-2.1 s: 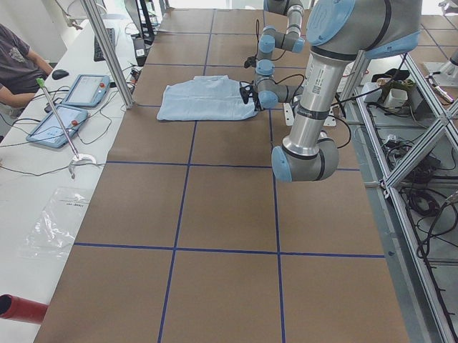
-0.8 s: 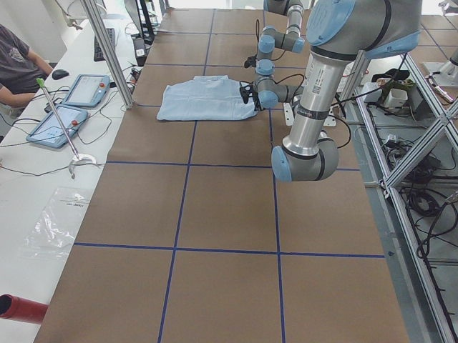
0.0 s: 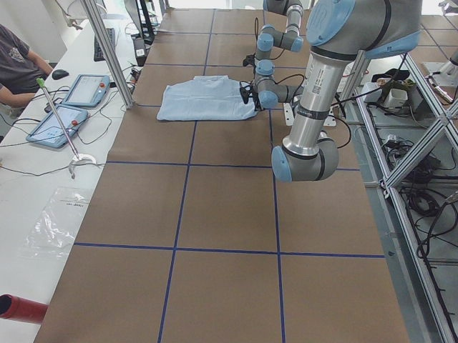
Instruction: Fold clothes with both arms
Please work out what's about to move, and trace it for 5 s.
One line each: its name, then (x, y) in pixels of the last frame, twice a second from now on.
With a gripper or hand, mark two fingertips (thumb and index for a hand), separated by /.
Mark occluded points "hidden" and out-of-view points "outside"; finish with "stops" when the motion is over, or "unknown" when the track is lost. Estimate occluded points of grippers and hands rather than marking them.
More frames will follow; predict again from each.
light blue shirt: (208, 99) (208, 98) (213, 98) (224, 98) (230, 99) (232, 101) (234, 103) (232, 104) (230, 105) stops
robot's left gripper: (256, 110)/(256, 110) (256, 109)/(256, 109) (259, 101)/(259, 101) (267, 92)/(267, 92) (282, 82)/(282, 82) (281, 86)/(281, 86) (254, 87)/(254, 87) (230, 93)/(230, 93) (221, 96)/(221, 96) (217, 101)/(217, 101) (215, 102)/(215, 102)
robot's right gripper: (256, 92)/(257, 90) (256, 89)/(256, 89) (257, 85)/(257, 84) (269, 77)/(269, 77) (286, 71)/(286, 71) (279, 69)/(279, 69) (257, 71)/(257, 71) (236, 71)/(237, 71) (224, 76)/(224, 76) (215, 83)/(215, 83) (210, 86)/(211, 86)

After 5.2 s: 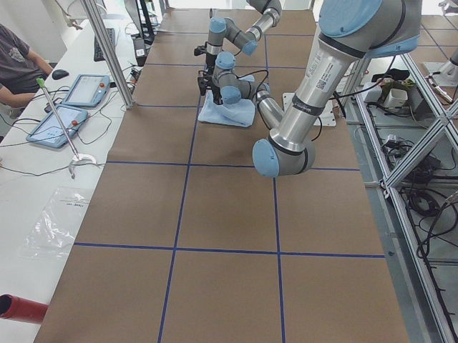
robot's left gripper: (215, 103)/(215, 103) (213, 108)/(211, 100) (208, 112)/(204, 97) (188, 127)/(189, 112) (167, 161)/(174, 145) (160, 197)/(173, 178) (168, 226)/(182, 206) (168, 240)/(181, 219) (180, 241)/(190, 218) (189, 247)/(198, 223) (191, 249)/(200, 224)
robot's right gripper: (210, 87)/(210, 86) (207, 87)/(211, 84) (203, 84)/(212, 79) (198, 70)/(202, 63) (199, 47)/(200, 40) (206, 21)/(204, 15) (216, 7)/(212, 2) (218, 8)/(215, 2) stops

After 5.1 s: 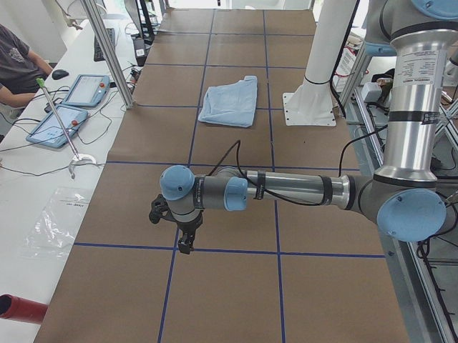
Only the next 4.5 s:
person's hand: outside outside outside (37, 61)/(42, 65) (39, 68)/(45, 74) (41, 76)/(48, 85) stops

